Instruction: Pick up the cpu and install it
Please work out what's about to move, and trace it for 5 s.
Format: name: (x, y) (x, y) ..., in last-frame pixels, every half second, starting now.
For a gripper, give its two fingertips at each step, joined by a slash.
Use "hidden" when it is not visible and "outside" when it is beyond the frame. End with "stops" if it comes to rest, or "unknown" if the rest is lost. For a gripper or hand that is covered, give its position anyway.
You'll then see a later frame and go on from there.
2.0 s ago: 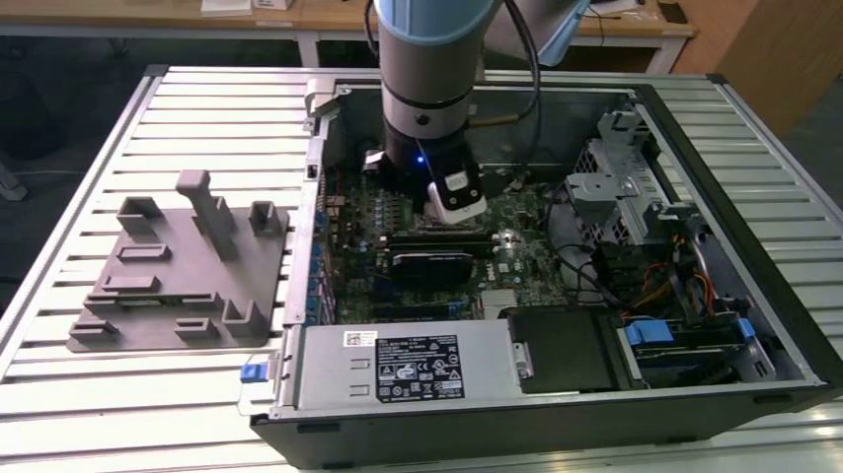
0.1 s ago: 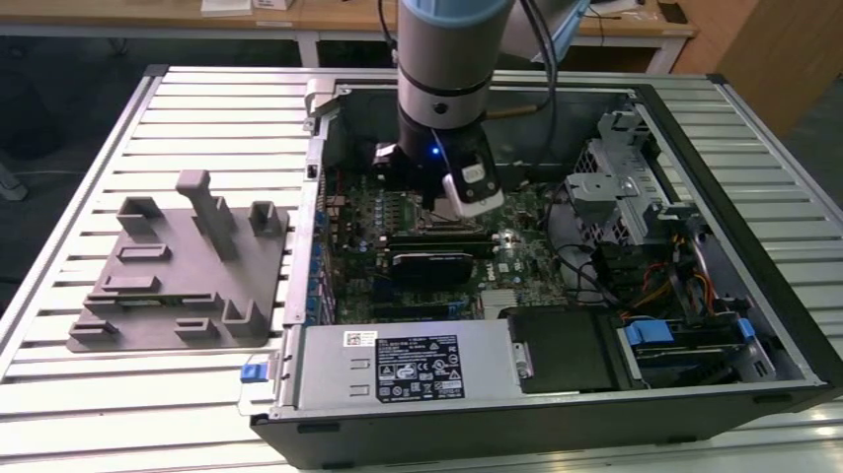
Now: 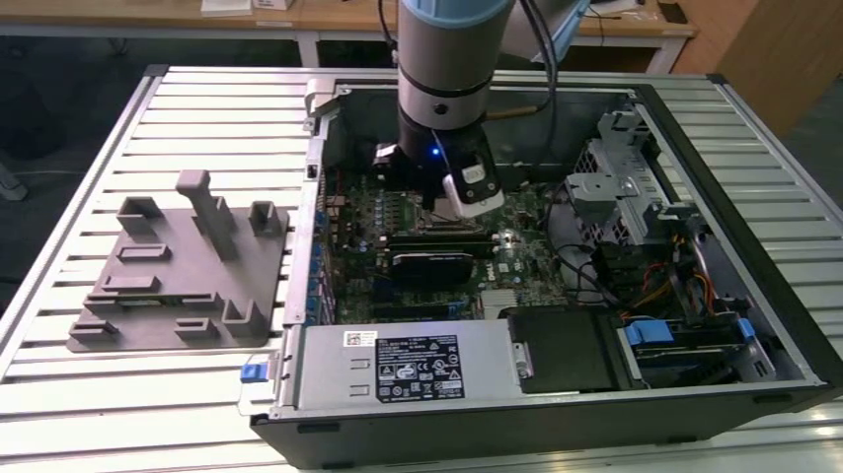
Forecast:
gripper: (429, 208)/(429, 208) (430, 213)/(430, 212) (433, 217)/(433, 217) (434, 222)/(434, 222) (433, 225)/(432, 225) (428, 227)/(427, 227) (426, 231)/(425, 231) (424, 231)/(423, 231) stops

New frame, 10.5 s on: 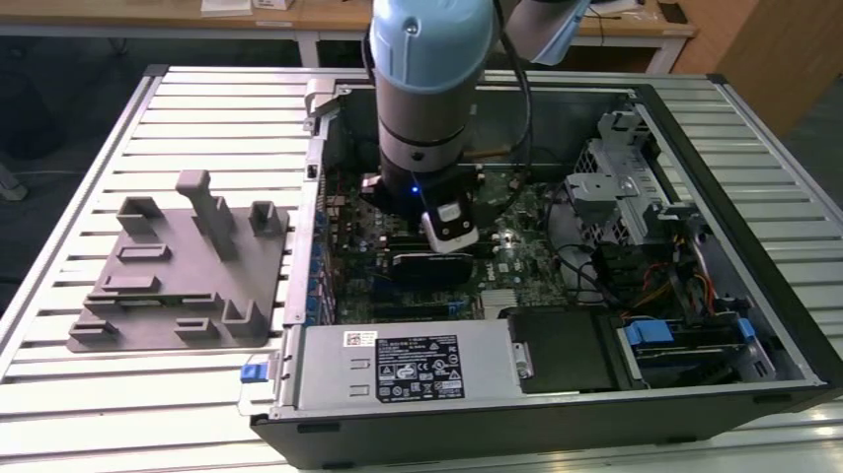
gripper: (414, 228)/(414, 228) (415, 234)/(414, 234) (414, 230)/(414, 230) (414, 222)/(413, 222) (418, 221)/(418, 221) (426, 221)/(426, 221) (434, 218)/(433, 218) (440, 213)/(439, 213) (448, 211)/(447, 211) stops

